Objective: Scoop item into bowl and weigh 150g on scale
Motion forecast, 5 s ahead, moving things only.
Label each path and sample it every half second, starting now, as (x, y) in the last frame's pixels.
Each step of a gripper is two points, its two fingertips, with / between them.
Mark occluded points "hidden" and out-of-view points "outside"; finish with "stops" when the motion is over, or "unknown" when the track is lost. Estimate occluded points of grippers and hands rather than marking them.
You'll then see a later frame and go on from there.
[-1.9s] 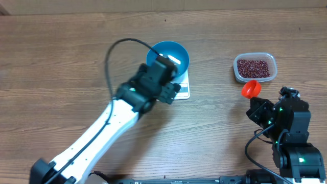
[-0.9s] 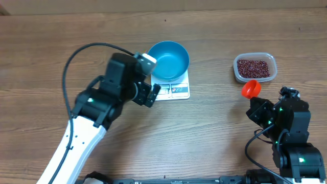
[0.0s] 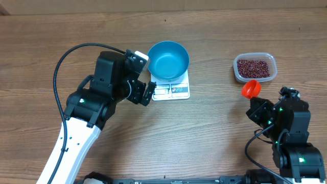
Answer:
orange measuring scoop: (252, 91) (252, 91) (250, 97) (251, 97) (271, 82) (298, 75) (295, 62) (287, 55) (282, 56) (267, 57) (266, 65)
robot's right gripper: (253, 100)/(253, 100) (253, 100)/(253, 100) (252, 105)/(252, 105) (250, 101)/(250, 101) (274, 86)/(274, 86) (300, 82)/(300, 82) (296, 71)/(296, 71) (291, 62)/(291, 62) (286, 63)/(286, 63) (274, 64)/(274, 64) (269, 69)/(269, 69)

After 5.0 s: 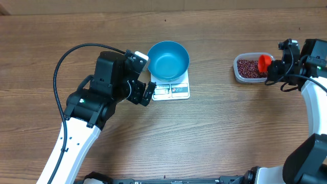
orange measuring scoop: (266, 65) (263, 69) (260, 71) (256, 70) (253, 70) (251, 70) (251, 70) (251, 70) (252, 70) (253, 69) (256, 66)
robot's right gripper: (269, 69)/(269, 69) (265, 75)/(265, 75) (258, 78)/(258, 78) (254, 78)/(254, 78) (251, 77)/(251, 77) (250, 77)/(250, 77) (252, 79)/(252, 79) (252, 78)/(252, 78) (256, 79)/(256, 79) (258, 78)/(258, 78) (262, 76)/(262, 76)

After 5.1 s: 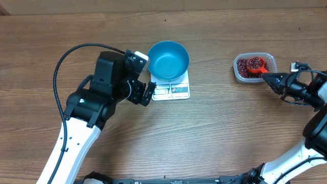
orange measuring scoop: (257, 65) (255, 65) (254, 61) (232, 59) (214, 60) (205, 62) (202, 62) (196, 63) (192, 60) (184, 57) (176, 56)
robot's right gripper: (262, 76)/(262, 76) (262, 76)/(262, 76) (261, 73)/(261, 73) (240, 70)/(240, 70) (223, 71)/(223, 71) (215, 73)/(215, 73) (214, 72)/(214, 72) (208, 74)/(208, 74) (205, 70)/(205, 70) (199, 67)/(199, 67) (186, 64)/(186, 64)

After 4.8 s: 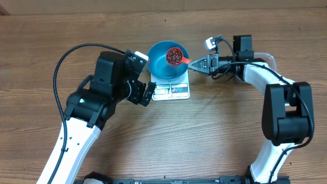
orange measuring scoop: (176, 57) (176, 54) (175, 53) (174, 51) (174, 48) (177, 46) (177, 48) (205, 37) (239, 22) (271, 51) (271, 58)
robot's right gripper: (189, 65)/(189, 65) (187, 63)/(187, 63) (187, 62)/(187, 62) (188, 58)/(188, 58) (188, 55)/(188, 55) (191, 52)/(191, 52) (191, 56)/(191, 56) (199, 44)/(199, 44) (246, 43)/(246, 43) (282, 69)/(282, 69) (271, 71)/(271, 71)

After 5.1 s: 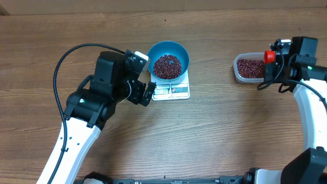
orange measuring scoop: (270, 58) (262, 65) (259, 68) (254, 70) (252, 71) (251, 70) (252, 70) (258, 67) (261, 65) (256, 61) (230, 58)
robot's right gripper: (269, 72)/(269, 72) (263, 77)/(263, 77) (259, 81)/(259, 81) (251, 81)/(251, 81) (254, 82)/(254, 82) (249, 83)/(249, 83) (250, 81)/(250, 81) (258, 79)/(258, 79) (264, 78)/(264, 78) (262, 75)/(262, 75) (237, 73)/(237, 73)

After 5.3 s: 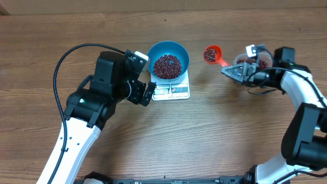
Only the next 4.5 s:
orange measuring scoop: (215, 56) (191, 48) (175, 53) (171, 56) (176, 50) (178, 48) (186, 44) (233, 50) (257, 61) (254, 68)
robot's right gripper: (220, 70)/(220, 70) (198, 62)/(198, 62) (184, 65)/(184, 65) (182, 67)/(182, 67) (188, 61)/(188, 61) (191, 59)/(191, 59) (195, 58)/(195, 58) (238, 61)/(238, 61) (260, 78)/(260, 78) (256, 76)/(259, 76)

